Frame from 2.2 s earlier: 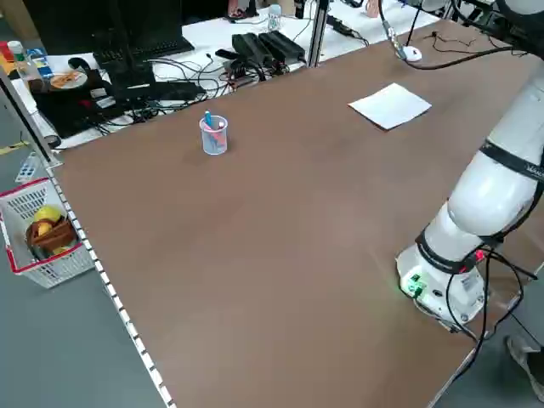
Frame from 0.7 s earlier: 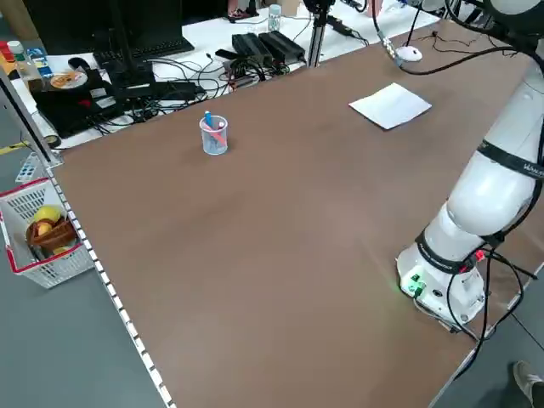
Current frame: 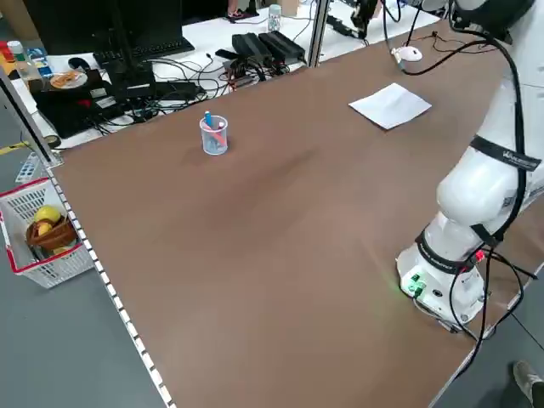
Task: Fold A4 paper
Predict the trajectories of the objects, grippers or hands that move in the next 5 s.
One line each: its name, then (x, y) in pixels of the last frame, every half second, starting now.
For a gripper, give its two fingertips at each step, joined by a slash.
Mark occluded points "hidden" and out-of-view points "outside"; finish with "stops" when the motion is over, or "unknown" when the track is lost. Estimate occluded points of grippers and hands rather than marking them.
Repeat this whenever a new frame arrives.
left gripper: (360, 38)/(364, 38) (360, 58)/(363, 58) (359, 76)/(363, 76) (358, 87)/(362, 87) (354, 98)/(357, 98) (354, 104)/(357, 104) stops
right gripper: outside outside (435, 69)/(439, 71) (432, 83)/(435, 85) (431, 94)/(436, 96) (429, 99)/(434, 102) (427, 102)/(431, 104) (426, 99)/(430, 102) (424, 97)/(428, 100) (421, 91)/(423, 93) (418, 86)/(420, 88)

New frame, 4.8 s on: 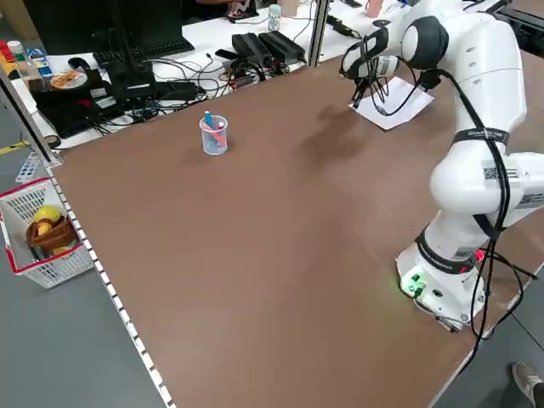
white sheet of paper: (392, 103) (392, 102) (393, 100) (391, 101) (386, 104) (381, 108) (380, 109) stops
left gripper: (354, 107)/(357, 107) (354, 107)/(357, 107) (354, 107)/(357, 107) (354, 107)/(357, 107) (353, 107)/(356, 107) (352, 106)/(354, 106) (347, 100)/(350, 100) (342, 94)/(345, 94) (336, 87)/(339, 88) (329, 80)/(332, 81) (320, 75)/(324, 76)
right gripper: (419, 88)/(421, 89) (417, 85)/(419, 86) (415, 82)/(417, 83) (413, 84)/(414, 86) (409, 94)/(411, 95) (405, 104)/(407, 105) (403, 109)/(405, 111) (401, 115)/(404, 117) (397, 115)/(400, 117) (392, 112)/(395, 113) (388, 108)/(390, 110)

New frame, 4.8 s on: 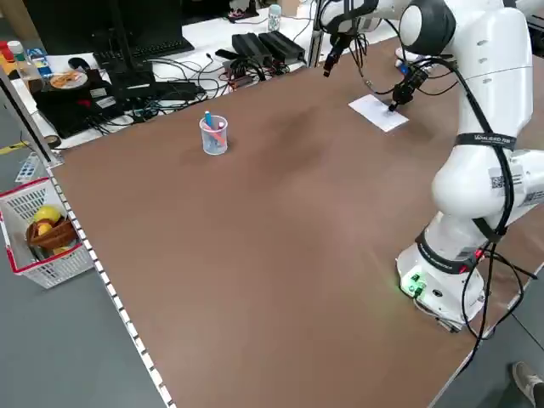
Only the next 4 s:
left gripper: (325, 76)/(328, 76) (314, 74)/(317, 75) (298, 69)/(302, 69) (279, 61)/(283, 62) (275, 48)/(279, 48) (281, 31)/(284, 31) (284, 20)/(287, 21) outside outside
right gripper: (389, 110)/(392, 111) (386, 106)/(388, 108) (381, 102)/(384, 104) (376, 99)/(379, 101) (375, 91)/(378, 92) (378, 79)/(380, 81) (379, 72)/(382, 74) outside outside

